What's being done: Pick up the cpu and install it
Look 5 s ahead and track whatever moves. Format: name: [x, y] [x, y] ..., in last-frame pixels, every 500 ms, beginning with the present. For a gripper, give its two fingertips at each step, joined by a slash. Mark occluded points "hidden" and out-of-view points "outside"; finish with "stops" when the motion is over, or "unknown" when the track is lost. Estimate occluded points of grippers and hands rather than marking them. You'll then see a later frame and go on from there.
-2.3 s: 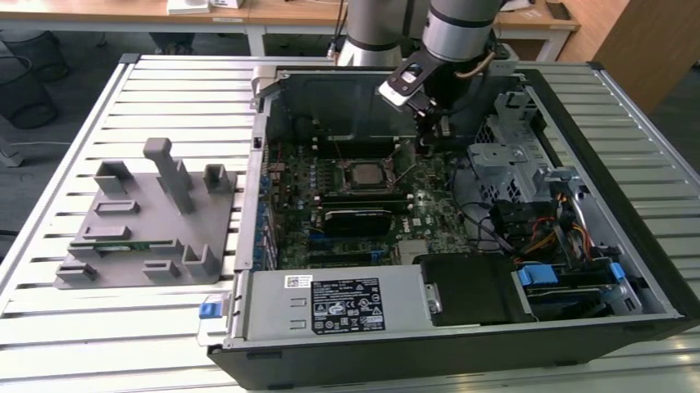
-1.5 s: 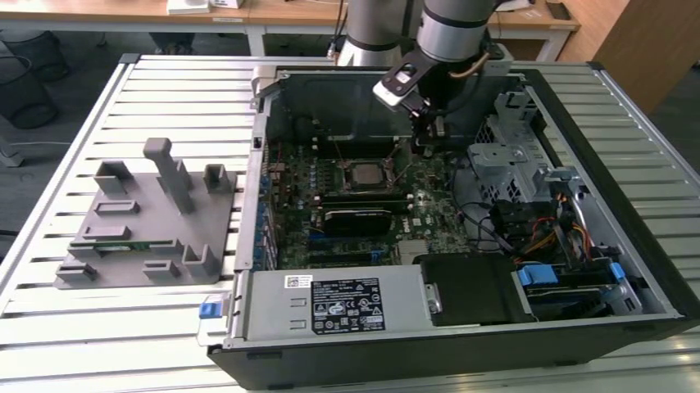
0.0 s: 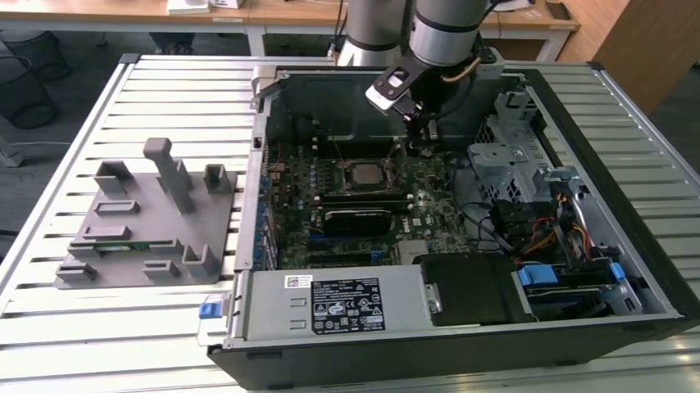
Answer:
metal CPU socket load plate: [394, 160] [392, 160] [390, 160] [386, 161] [374, 169] [368, 174] stops
gripper: [410, 158]/[410, 158] [406, 159]/[406, 158] [403, 159]/[403, 159] [400, 160]/[400, 160] [395, 161]/[395, 161] [389, 163]/[389, 162] [378, 164]/[378, 164] [370, 166]/[370, 165] stops

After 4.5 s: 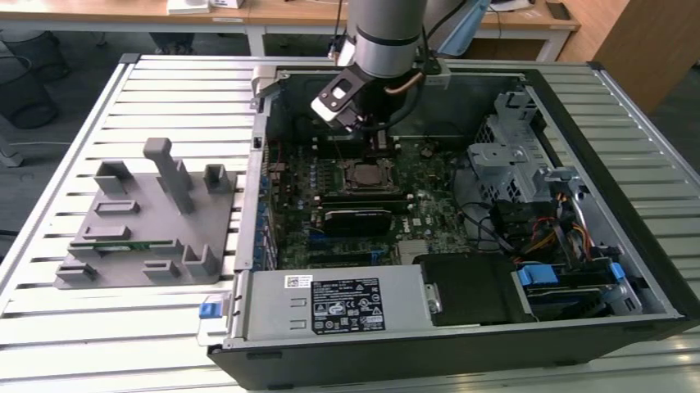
gripper: [368, 166]/[368, 166] [366, 166]/[366, 166] [364, 166]/[364, 166] [364, 164]/[364, 164] [364, 160]/[364, 160] [365, 154]/[365, 154] stops

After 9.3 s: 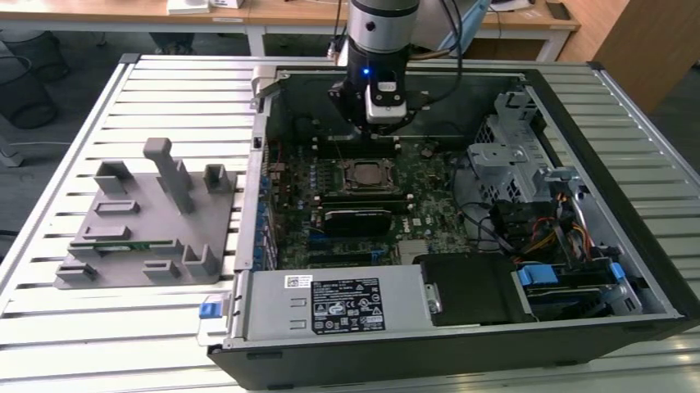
gripper: [366, 149]/[366, 149] [366, 149]/[366, 149] [366, 150]/[365, 150] [366, 150]/[365, 150] [365, 150]/[365, 150] [365, 150]/[365, 150] [365, 151]/[364, 151] [360, 151]/[360, 151] [347, 151]/[347, 151] [341, 151]/[341, 151] [335, 151]/[335, 151]

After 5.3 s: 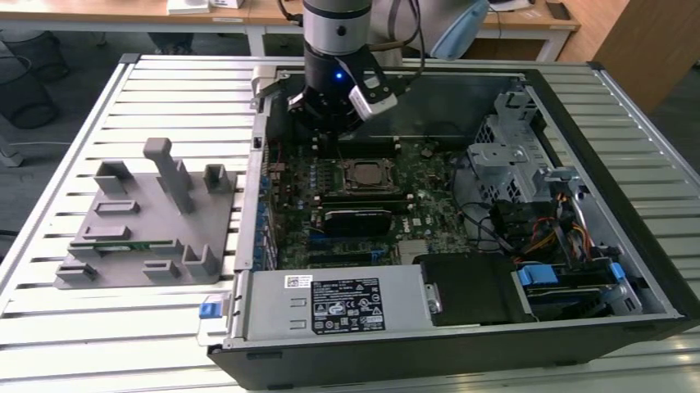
gripper: [332, 151]/[331, 152] [329, 151]/[329, 151] [327, 151]/[327, 151] [326, 149]/[326, 149] [326, 147]/[326, 147] [326, 145]/[326, 145] [326, 144]/[326, 144] [328, 143]/[328, 143] [333, 143]/[333, 143] [341, 143]/[340, 143] [350, 143]/[350, 143]

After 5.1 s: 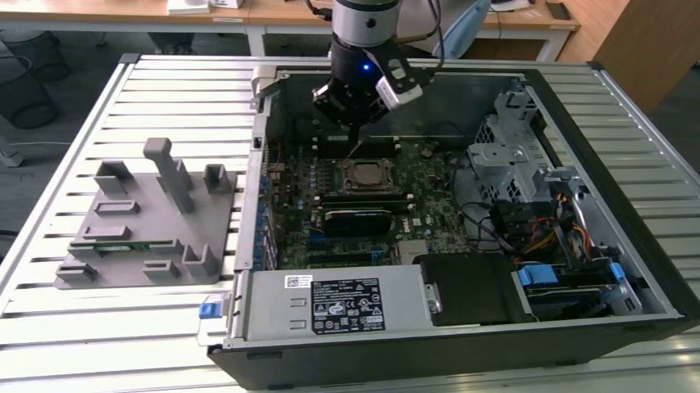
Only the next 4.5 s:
gripper: [352, 143]/[351, 143] [355, 142]/[354, 142] [355, 145]/[355, 145] [358, 147]/[358, 147] [361, 147]/[360, 147] [363, 148]/[363, 148] [366, 149]/[365, 149] stops

